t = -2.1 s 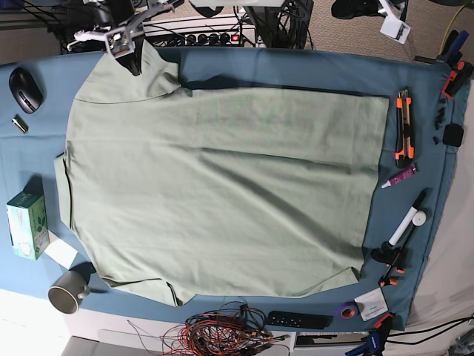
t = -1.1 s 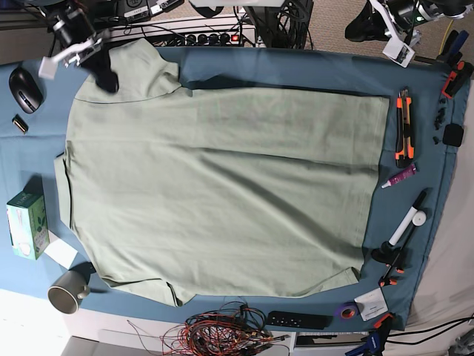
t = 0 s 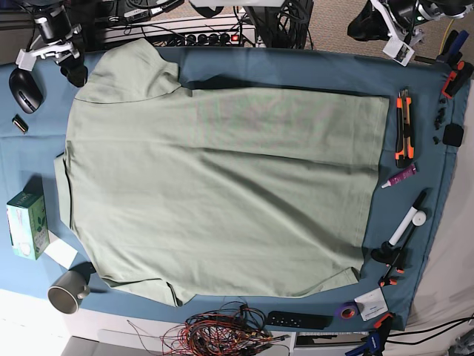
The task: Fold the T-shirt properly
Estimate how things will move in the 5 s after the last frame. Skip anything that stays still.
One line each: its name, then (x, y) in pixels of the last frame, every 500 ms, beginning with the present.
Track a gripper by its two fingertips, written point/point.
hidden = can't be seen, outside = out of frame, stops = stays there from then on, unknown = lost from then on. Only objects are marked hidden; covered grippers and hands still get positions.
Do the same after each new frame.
robot's left gripper: (354, 39)/(350, 36) (357, 44)/(349, 39) (359, 48)/(351, 43) (397, 95)/(386, 91) (402, 98)/(389, 97) (381, 114)/(369, 114) (388, 121)/(376, 122) (391, 122)/(378, 122) (382, 114)/(370, 113) (373, 108)/(372, 108) (375, 107)/(373, 107)
robot's right gripper: (88, 80)/(81, 74) (91, 75)/(89, 69) (113, 78)/(112, 74) (116, 73)/(116, 72) (116, 72)/(116, 72) (116, 73)/(116, 72) (116, 72)/(116, 72) (116, 72)/(116, 72) (116, 72)/(116, 72) (115, 73)/(115, 73) (117, 64)/(117, 64)

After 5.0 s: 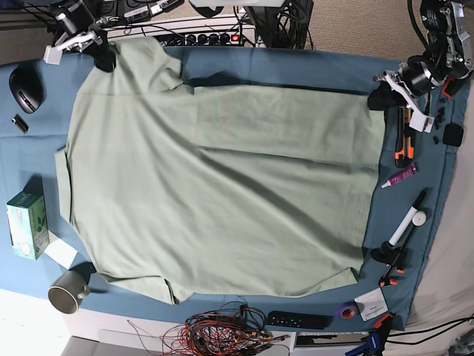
pale green T-shirt: (216, 179) (215, 160) (215, 142) (215, 131) (213, 129) (213, 144) (212, 146) (212, 155) (213, 158) (213, 160) (213, 162)
robot's left gripper: (375, 107)/(373, 107) (370, 71)/(368, 71) (374, 44)/(372, 44) (380, 33)/(378, 33) (375, 31)/(373, 31) (375, 77)/(373, 77) (356, 114)/(354, 113) (369, 129)/(368, 129) (372, 134)/(370, 133) (373, 138)/(372, 137) (374, 139)/(372, 138)
robot's right gripper: (117, 64)/(117, 64) (100, 46)/(100, 46) (99, 22)/(98, 21) (98, 9)/(98, 8) (82, 12)/(82, 12) (84, 58)/(83, 58) (106, 104)/(105, 103) (95, 118)/(95, 118) (91, 120)/(91, 120) (87, 123)/(87, 123) (86, 129)/(85, 129)

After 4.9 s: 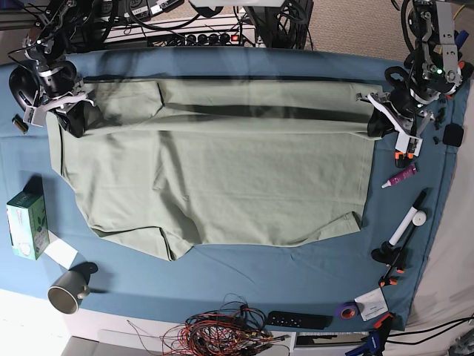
robot's left gripper: (374, 139)/(372, 138) (378, 139)/(364, 135) (409, 149)/(385, 145) (399, 91)/(378, 83) (399, 90)/(378, 82) (399, 91)/(378, 83) (398, 92)/(377, 89) (382, 103)/(363, 103) (395, 98)/(376, 99) (365, 98)/(354, 98) (360, 94)/(359, 94)
robot's right gripper: (85, 130)/(85, 130) (91, 128)/(82, 126) (70, 126)/(58, 120) (70, 78)/(63, 69) (63, 89)/(60, 78) (88, 96)/(88, 95) (95, 98)/(94, 98) stops

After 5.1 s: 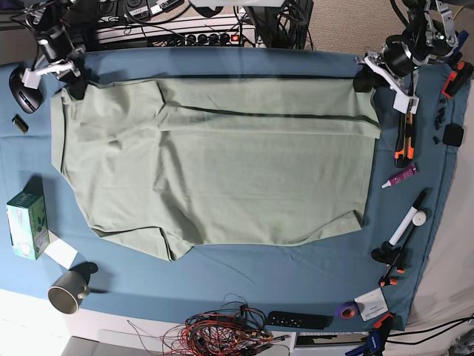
pale green T-shirt: (213, 162) (214, 153) (213, 146) (213, 139) stops
robot's left gripper: (360, 92)/(359, 92) (371, 79)/(370, 79) (369, 72)/(368, 72) (373, 74)/(358, 70) (413, 75)/(397, 73) (406, 133)/(386, 124) (368, 170)/(351, 158) (360, 213)/(349, 197) (345, 212)/(338, 197) (353, 214)/(346, 200) (347, 204)/(347, 204)
robot's right gripper: (90, 93)/(89, 93) (82, 75)/(81, 75) (73, 64)/(72, 63) (71, 70)/(65, 64) (54, 56)/(47, 50) (41, 122)/(24, 122) (123, 160)/(104, 166) (126, 162)/(109, 165) stops

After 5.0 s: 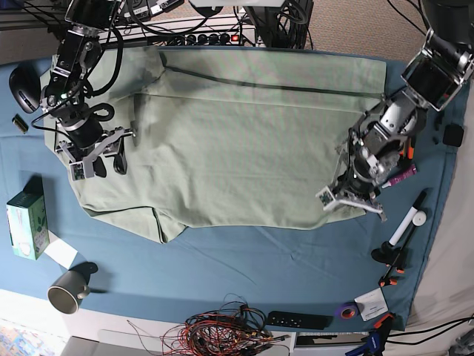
robot's left gripper: (347, 205)/(346, 205) (359, 234)/(358, 234) (357, 225)/(356, 224) (358, 226)/(357, 226) (358, 227)/(358, 227) (359, 228)/(358, 227) (360, 226)/(360, 225) (359, 221)/(358, 221) (362, 229)/(361, 229) (372, 227)/(371, 227) (373, 214)/(373, 213)
robot's right gripper: (126, 164)/(109, 167) (97, 197)/(78, 201) (103, 195)/(83, 202) (94, 195)/(74, 203) (96, 195)/(77, 199) (110, 201)/(92, 205) (103, 201)/(103, 201) (72, 190)/(72, 190) (80, 189)/(80, 189) (91, 176)/(90, 176) (41, 159)/(41, 159)

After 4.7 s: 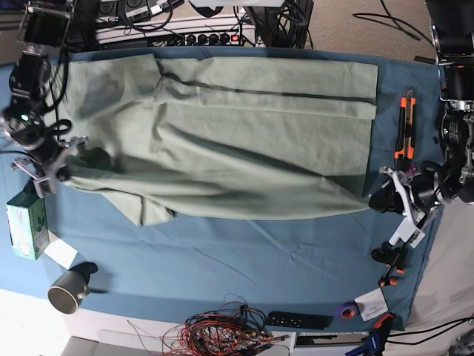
pale green T-shirt: (211, 137) (212, 129) (213, 121) (213, 121) stops
robot's left gripper: (371, 210)/(370, 210) (374, 210)/(373, 210) (372, 182)/(371, 182) (370, 172)/(370, 171) (375, 170)/(374, 169) (380, 169)/(380, 169) (382, 163)/(382, 163) (380, 154)/(380, 154) (378, 156)/(378, 156) stops
robot's right gripper: (70, 172)/(70, 172) (31, 155)/(30, 155) (52, 142)/(52, 142) (55, 120)/(54, 120) (46, 117)/(46, 118) (40, 120)/(39, 120) (38, 111)/(37, 111) (30, 110)/(30, 110) (34, 122)/(34, 122) (67, 141)/(54, 139) (75, 145)/(66, 142)

